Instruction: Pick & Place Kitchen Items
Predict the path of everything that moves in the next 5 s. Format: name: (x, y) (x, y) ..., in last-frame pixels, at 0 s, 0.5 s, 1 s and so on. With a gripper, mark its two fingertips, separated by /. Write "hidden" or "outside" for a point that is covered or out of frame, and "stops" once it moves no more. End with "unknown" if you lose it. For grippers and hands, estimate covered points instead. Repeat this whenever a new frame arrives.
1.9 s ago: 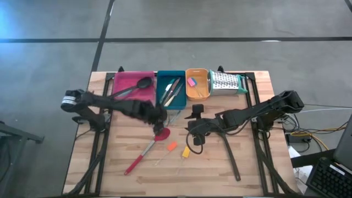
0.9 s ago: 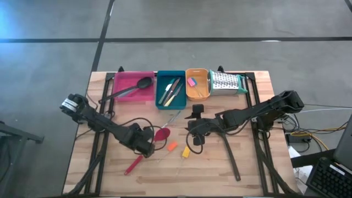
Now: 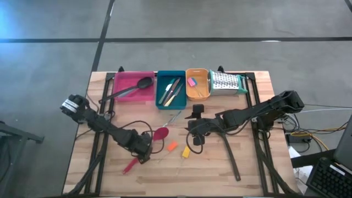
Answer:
red serving spoon: (147, 149) (146, 145) (148, 132) (143, 110) (133, 96) (127, 90) stops
robot's left gripper: (141, 145)/(145, 153) (142, 146)/(143, 148) (149, 132)/(149, 134) (144, 108)/(145, 109) (127, 89)/(128, 91) (123, 88)/(124, 90) (123, 89)/(124, 90) (116, 87)/(122, 94) (120, 93)/(126, 99) (146, 111)/(149, 120) (150, 126)/(152, 136)
robot's right gripper: (185, 128)/(185, 119) (185, 128)/(185, 119) (185, 128)/(185, 119) (185, 128)/(185, 119) (186, 128)/(185, 119) (186, 128)/(185, 119) (186, 128)/(185, 119) (186, 128)/(185, 119) (186, 128)/(185, 119) (186, 137)/(185, 128) (191, 147)/(188, 139)

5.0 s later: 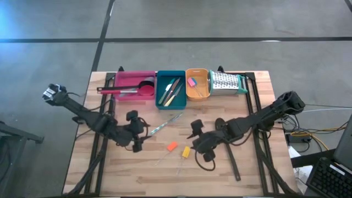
yellow silicone brush: (183, 159) (183, 159) (183, 159) (183, 159) (183, 159) (183, 158) (183, 158) (187, 144) (191, 132) stops
robot's left gripper: (150, 126)/(152, 136) (153, 121)/(156, 131) (153, 120)/(156, 130) (153, 120)/(156, 130) (153, 120)/(155, 130) (153, 120)/(155, 130) (153, 120)/(155, 130) (155, 120)/(158, 130) (169, 123)/(171, 133) (176, 131)/(175, 140) (179, 128)/(178, 137)
robot's right gripper: (191, 147)/(188, 139) (189, 143)/(188, 134) (189, 149)/(186, 141) (190, 154)/(188, 146) (188, 157)/(186, 150) (186, 155)/(185, 151) (191, 152)/(191, 152) (199, 135)/(199, 135) (197, 123)/(197, 123) (195, 126)/(195, 126) (194, 127)/(194, 127)

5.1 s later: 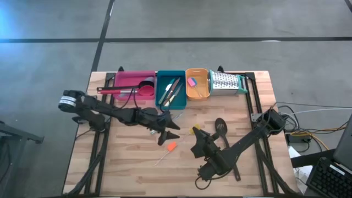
yellow silicone brush: (189, 134) (189, 134) (188, 134) (187, 134) (187, 135) (187, 135) (188, 135) (188, 135) (188, 135) (188, 135) (189, 123)
robot's left gripper: (180, 129)/(179, 137) (185, 135)/(183, 142) (183, 141)/(183, 142) (183, 141)/(183, 142) (185, 138)/(185, 139) stops
robot's right gripper: (194, 127)/(194, 127) (194, 127)/(194, 127) (194, 127)/(194, 127) (197, 129)/(195, 130) (210, 129)/(211, 127) (211, 139)/(211, 137) (205, 135)/(207, 131) (197, 139)/(198, 133) (189, 140)/(191, 134) (186, 136)/(188, 131) (185, 135)/(185, 135)

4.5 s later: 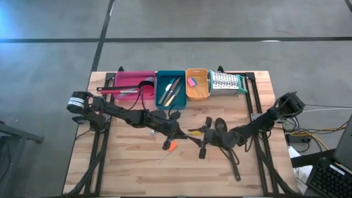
yellow silicone brush: (188, 135) (189, 123) (190, 112) (191, 100) (196, 89) (198, 87) (199, 88) (199, 87) (198, 87) (197, 85) (194, 83)
robot's left gripper: (187, 138)/(187, 138) (187, 138)/(187, 139) (177, 126)/(177, 131) (163, 115)/(165, 120) stops
robot's right gripper: (186, 136)/(188, 131) (185, 135)/(185, 135) (189, 122)/(189, 122) (191, 91)/(191, 91) (197, 77)/(197, 77) (196, 85)/(196, 85) (199, 87)/(199, 87) (197, 86)/(197, 86) (196, 85)/(197, 85) (196, 85)/(198, 82) (191, 81)/(195, 77)

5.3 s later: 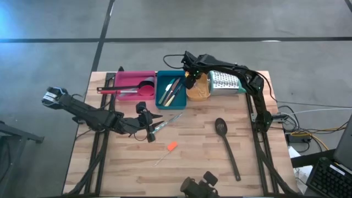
black slotted spoon: (228, 147) (228, 147) (228, 147) (228, 147) (228, 147) (228, 147) (228, 147) (229, 147) (228, 146) (219, 143) (210, 139)
robot's right gripper: (191, 81)/(193, 78) (199, 83)/(200, 81) (200, 87)/(201, 85) (205, 100)/(206, 98) (216, 125)/(216, 124) (232, 136)/(234, 134) (230, 138)/(235, 133) (224, 142)/(229, 136) (225, 142)/(228, 138) (218, 141)/(219, 140) (203, 132)/(203, 130)

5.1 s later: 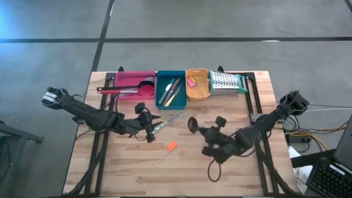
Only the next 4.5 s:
black slotted spoon: (208, 139) (211, 125) (212, 114) (209, 115) (207, 114) (202, 114) (200, 114) (198, 114) (197, 115) (196, 116)
robot's left gripper: (161, 117)/(162, 121) (163, 116)/(164, 121) (179, 118)/(181, 123) (193, 113)/(196, 117) (200, 114)/(203, 119) (201, 112)/(204, 116) (202, 113)/(204, 117) (203, 116)/(204, 118) (201, 112)/(205, 121) (203, 116)/(206, 126)
robot's right gripper: (200, 130)/(201, 128) (205, 112)/(207, 110) (204, 102)/(206, 101) (201, 103)/(203, 102) (200, 103)/(202, 102) (192, 104)/(194, 103) (191, 106)/(192, 105) (190, 106)/(191, 105) (188, 108)/(189, 107) (186, 112)/(187, 110)

